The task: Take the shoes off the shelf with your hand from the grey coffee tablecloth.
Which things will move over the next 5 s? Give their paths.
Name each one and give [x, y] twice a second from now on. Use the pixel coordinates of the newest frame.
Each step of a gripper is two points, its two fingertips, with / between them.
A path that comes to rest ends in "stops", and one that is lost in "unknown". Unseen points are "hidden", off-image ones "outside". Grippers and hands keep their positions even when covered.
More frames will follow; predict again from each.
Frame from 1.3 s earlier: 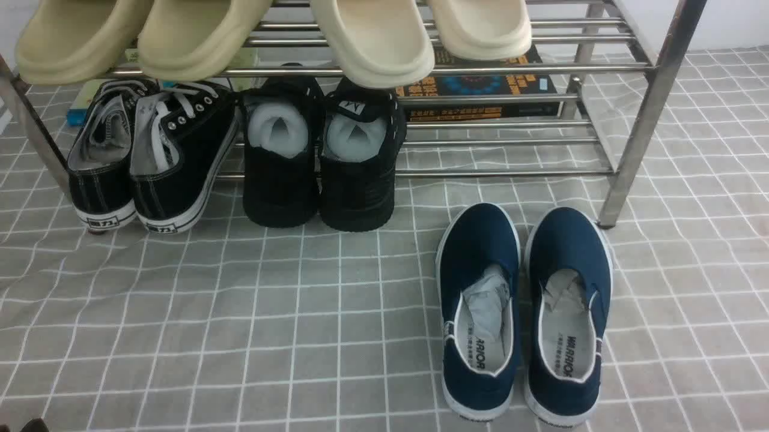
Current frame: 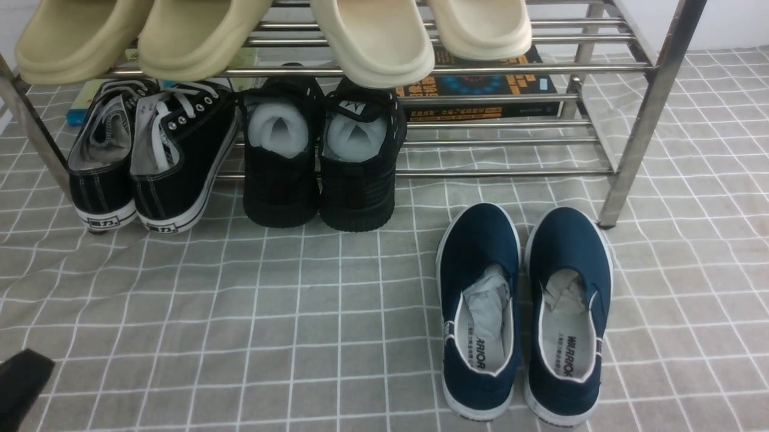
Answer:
black canvas sneaker with white laces: [108, 155] [108, 155] [108, 155] [108, 155] [95, 165] [72, 209] [54, 307] [60, 334] stops
black canvas sneaker with white laces: [183, 154] [183, 154] [183, 154] [183, 154] [189, 170] [192, 182] [192, 185] [192, 185] [192, 185] [192, 185] [184, 195]
robot's left gripper: [31, 364]/[32, 361] [12, 201]/[38, 171] [35, 197]/[63, 155] [66, 202]/[90, 162] [62, 209]/[66, 203] outside outside outside [58, 238]/[103, 216] [133, 240]/[169, 224] [159, 244]/[161, 243]

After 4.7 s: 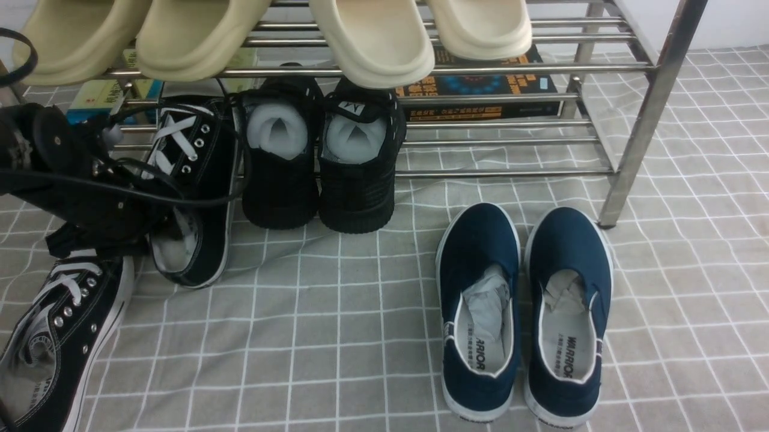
black canvas sneaker with white laces: [192, 185] [178, 202] [162, 272] [162, 322] [169, 329] stops
robot's left gripper: [149, 246]/[176, 233] [139, 246]/[141, 246] [114, 323]/[116, 322] [109, 353]/[112, 352] [70, 336]/[103, 327] [17, 356]/[18, 356] [23, 376]/[24, 376] [2, 368]/[5, 367] outside/[21, 431] stops

